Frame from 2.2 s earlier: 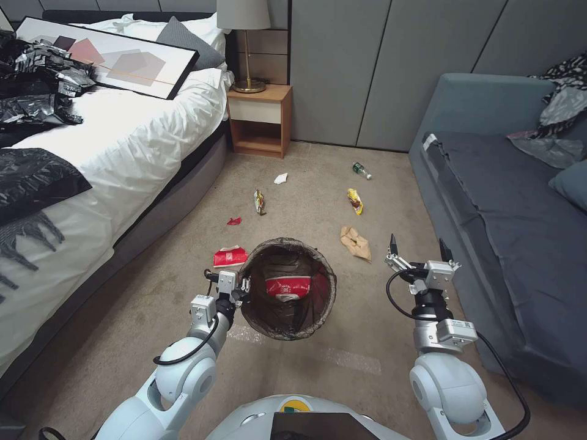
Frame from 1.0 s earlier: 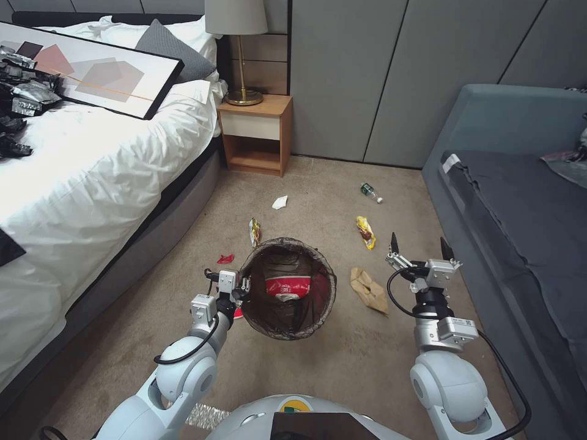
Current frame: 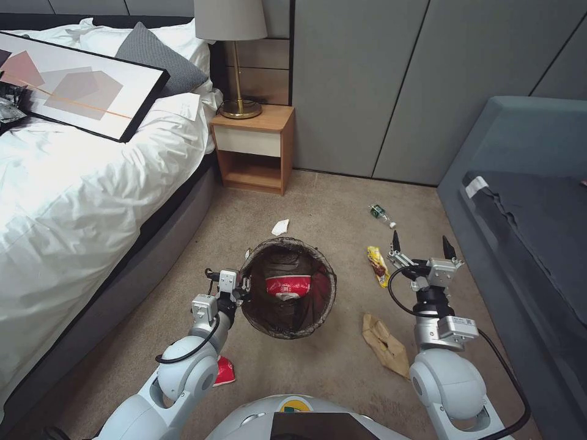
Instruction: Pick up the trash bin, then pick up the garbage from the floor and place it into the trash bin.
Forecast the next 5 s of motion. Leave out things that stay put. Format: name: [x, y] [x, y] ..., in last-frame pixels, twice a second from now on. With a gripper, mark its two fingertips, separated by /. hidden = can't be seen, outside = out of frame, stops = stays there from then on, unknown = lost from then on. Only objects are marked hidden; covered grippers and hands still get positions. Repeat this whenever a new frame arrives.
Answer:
robot's right gripper: [444, 237]/[397, 231] [445, 239]/[398, 233] [447, 241]/[401, 241] [437, 251]/[399, 258] [416, 270]/[387, 282] [401, 297]/[375, 309] [394, 309]/[370, 323] [394, 320]/[369, 333] [401, 328]/[376, 339] [391, 329]/[375, 336] [379, 334]/[377, 335]

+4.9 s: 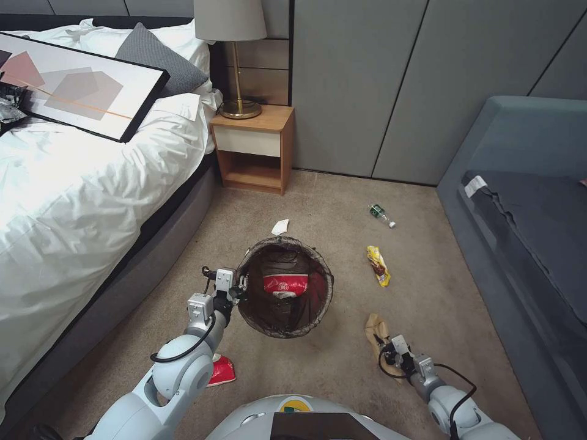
round trash bin with dark liner: [284, 287] [285, 288] [289, 291] [295, 297] [299, 301] stops
crumpled brown paper bag: [383, 346] [387, 332] [394, 296] [394, 231] [375, 205] [328, 239] [308, 268] [306, 278] [297, 295] [287, 310] [287, 309]
robot's left gripper: [250, 263]/[251, 264] [251, 264]/[252, 264] [251, 264]/[253, 264] [259, 271]/[260, 271] [264, 274]/[266, 274] stops
robot's right gripper: [381, 333]/[376, 335] [379, 332]/[378, 332] [384, 317]/[384, 317] [412, 220]/[411, 220] [377, 184]/[376, 185] [329, 221]/[328, 222] [304, 257]/[304, 258] [303, 268]/[303, 269] [305, 271]/[299, 279] [314, 262]/[293, 287] [324, 248]/[296, 278]

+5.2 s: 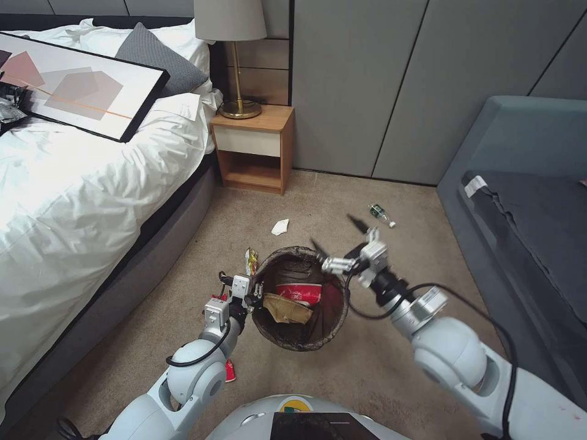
yellow snack wrapper: [378, 266] [378, 266] [378, 266] [378, 266] [378, 266] [380, 270] [382, 276] [385, 285] [387, 294] [391, 305] [398, 322]
robot's right gripper: [343, 222]/[309, 247] [418, 189]/[374, 196] [459, 217]/[410, 217] [454, 248]/[406, 245] [446, 252]/[400, 250] [446, 251]/[400, 249] [446, 250]/[400, 248] [446, 249]/[400, 247] stops

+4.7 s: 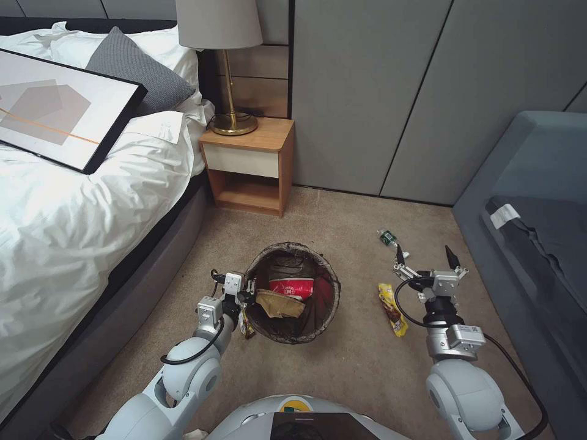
yellow snack wrapper: [393, 309] [402, 330] [403, 333] [404, 337] stops
robot's right gripper: [446, 246]/[400, 244] [445, 245]/[399, 243] [448, 243]/[401, 240] [451, 241]/[404, 239] [440, 234]/[396, 239] [430, 235]/[389, 242] [424, 237]/[385, 246] [419, 255]/[383, 262] [414, 282]/[382, 290] [418, 301]/[387, 308] [421, 315]/[390, 320]

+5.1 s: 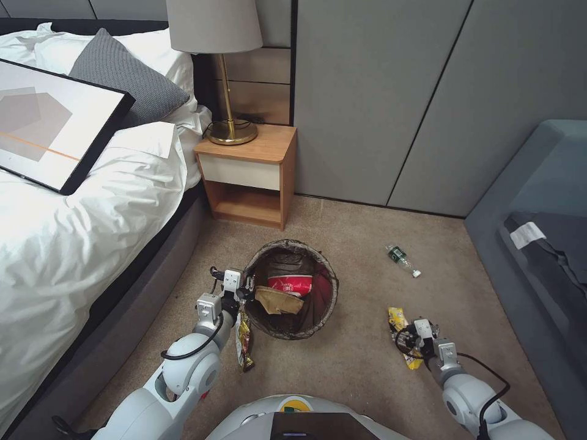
round trash bin with dark liner: [290, 290] [290, 290] [291, 290] [291, 290] [292, 290] [293, 290] [295, 292] [299, 296] [304, 303] [307, 300] [308, 297]
crumpled brown paper bag: [279, 301] [279, 301] [280, 301] [280, 301] [280, 301] [281, 301] [283, 303] [287, 306] [291, 313] [295, 310] [295, 307]
yellow snack wrapper: [405, 338] [405, 338] [405, 338] [404, 338] [403, 338] [404, 337] [412, 307] [419, 229] [388, 196] [350, 210] [336, 233]
robot's left gripper: [257, 264]/[258, 265] [257, 265]/[258, 265] [258, 265]/[259, 265] [259, 264]/[260, 265] [259, 265]/[260, 265] [259, 264]/[261, 264] [260, 264]/[262, 265] [262, 267]/[263, 267] [267, 270]/[268, 271] [274, 274]/[276, 274] [275, 269]/[276, 269]
robot's right gripper: [421, 318]/[390, 323] [422, 326]/[392, 329] [421, 334]/[392, 336] [424, 338]/[394, 340] [415, 335]/[396, 337] [404, 334]/[402, 335] [404, 333]/[404, 333] [410, 305]/[410, 305] [416, 202]/[415, 202] [358, 199]/[358, 199] [313, 254]/[312, 254]

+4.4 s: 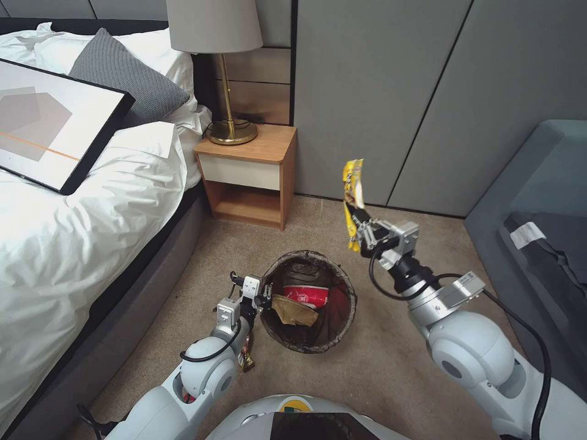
round trash bin with dark liner: [307, 301] [308, 298] [309, 295] [310, 292] [311, 292] [311, 292] [308, 292] [304, 291] [297, 289] stops
crumpled brown paper bag: [294, 311] [295, 308] [296, 305] [296, 302] [297, 302] [297, 302] [295, 302] [291, 302] [285, 300] stops
yellow snack wrapper: [353, 205] [339, 228] [325, 251] [311, 274] [310, 281] [309, 286] [306, 288] [303, 286] [296, 282] stops
robot's left gripper: [273, 275]/[274, 275] [275, 270]/[276, 270] [276, 265]/[277, 266] [276, 264]/[278, 265] [277, 264]/[278, 265] [277, 264]/[278, 264] [275, 265]/[276, 265] [271, 264]/[273, 265] [263, 264]/[264, 264] stops
robot's right gripper: [367, 195]/[367, 195] [319, 241]/[319, 241] [305, 272]/[305, 272] [307, 277]/[306, 278] [318, 271]/[300, 283] [328, 263]/[298, 282] [396, 199]/[356, 208] [464, 214]/[415, 213] [449, 254]/[402, 251] [445, 261]/[399, 258] [446, 260]/[400, 257]

